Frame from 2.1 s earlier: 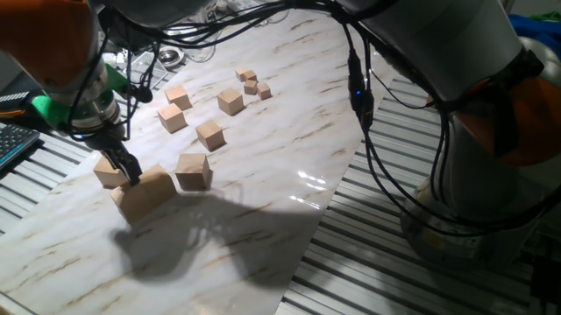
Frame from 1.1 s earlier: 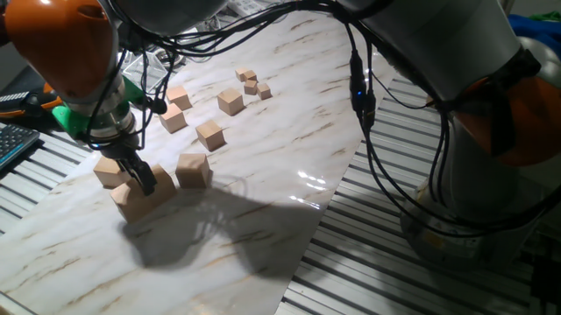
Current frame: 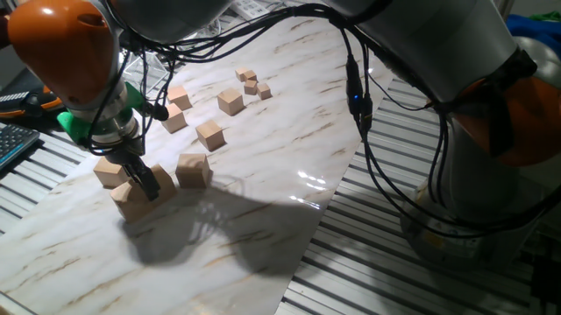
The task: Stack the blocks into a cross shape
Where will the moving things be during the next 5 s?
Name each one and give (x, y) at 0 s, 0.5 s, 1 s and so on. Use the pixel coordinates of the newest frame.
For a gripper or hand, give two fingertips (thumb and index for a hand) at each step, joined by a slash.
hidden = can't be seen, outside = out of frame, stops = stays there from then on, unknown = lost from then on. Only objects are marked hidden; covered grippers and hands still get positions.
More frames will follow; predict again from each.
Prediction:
gripper: (131, 171)/(151, 193) (134, 175)/(154, 197) (134, 177)/(153, 200) (135, 178)/(154, 199) (139, 184)/(153, 199) (139, 185)/(153, 199) (137, 183)/(151, 197) (137, 183)/(151, 197) (138, 183)/(152, 197) (137, 187)/(151, 201) (136, 190)/(149, 204)

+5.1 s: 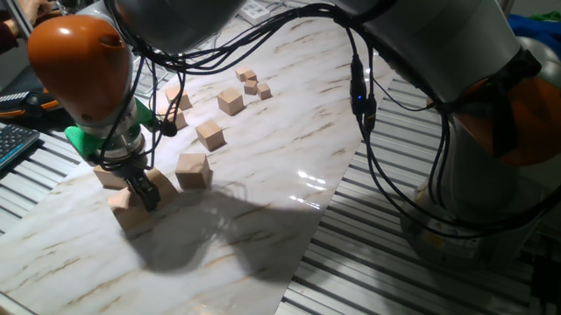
human hand: outside outside outside outside outside (52, 188)/(61, 208) (125, 187)/(142, 202) (131, 183)/(154, 199) (127, 183)/(151, 198) stops
gripper: (136, 190)/(150, 204) (132, 182)/(151, 202) (126, 168)/(149, 188) (126, 169)/(141, 179) (120, 163)/(124, 166) (118, 164)/(118, 164) (115, 164)/(115, 164) (116, 162)/(116, 162) (118, 161)/(118, 161) stops

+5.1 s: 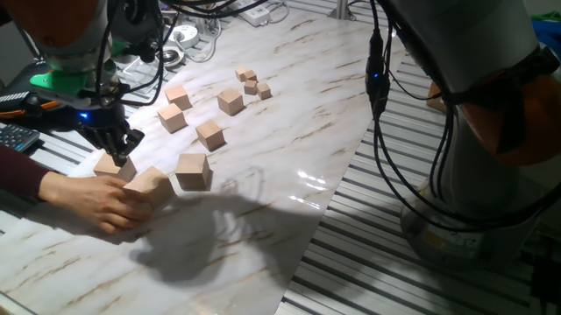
large wooden cube: (127, 207) (109, 212) (95, 208) (81, 204) (73, 201) (73, 201) (73, 201) (73, 201) hidden hidden hidden
large wooden cube: (115, 171) (116, 174) (121, 186) (127, 198) (130, 205) stops
human hand: (124, 183)/(149, 199) (116, 188)/(135, 208) (113, 190)/(134, 208) (110, 192)/(133, 209) (113, 191)/(137, 206) (123, 186)/(147, 197) (126, 184)/(147, 196) (129, 182)/(148, 195) (120, 186)/(135, 206) (113, 193)/(131, 212) (112, 194)/(131, 213)

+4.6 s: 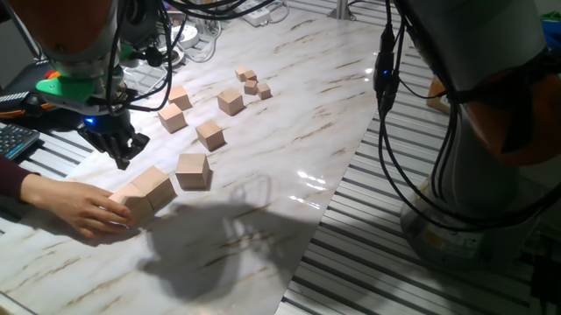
human hand: (112, 194)/(131, 213) (112, 194)/(131, 214) (112, 195)/(131, 214) (112, 195)/(131, 214) (105, 191)/(118, 214) (59, 164)/(63, 187) (4, 131)/(10, 145) outside outside outside outside
gripper: (123, 162)/(123, 162) (123, 162)/(123, 162) (123, 162)/(123, 162) (123, 162)/(123, 162) (123, 162)/(123, 162) (121, 163)/(121, 163) (119, 164)/(119, 164) (118, 164)/(118, 164) (113, 167)/(113, 167) (111, 170)/(111, 170) (110, 168)/(120, 175)

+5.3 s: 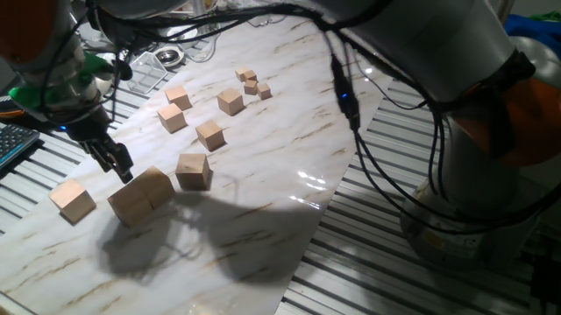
gripper: (109, 166)/(126, 176) (109, 161)/(131, 177) (114, 164)/(140, 181) (118, 170)/(143, 188) (125, 176)/(144, 190) (122, 171)/(145, 190) (124, 172)/(147, 191) (126, 174)/(149, 193) (128, 176)/(151, 196) stops

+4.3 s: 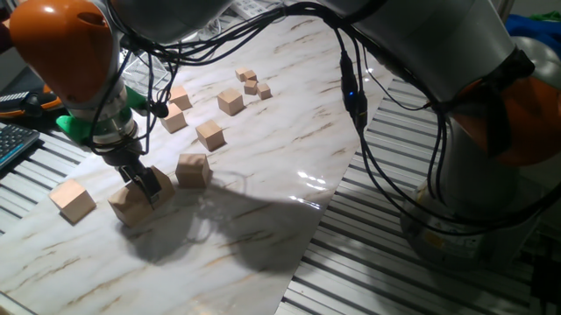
gripper: (128, 177)/(151, 197) (128, 178)/(151, 197) (129, 180)/(152, 200) (129, 181)/(152, 200) stops

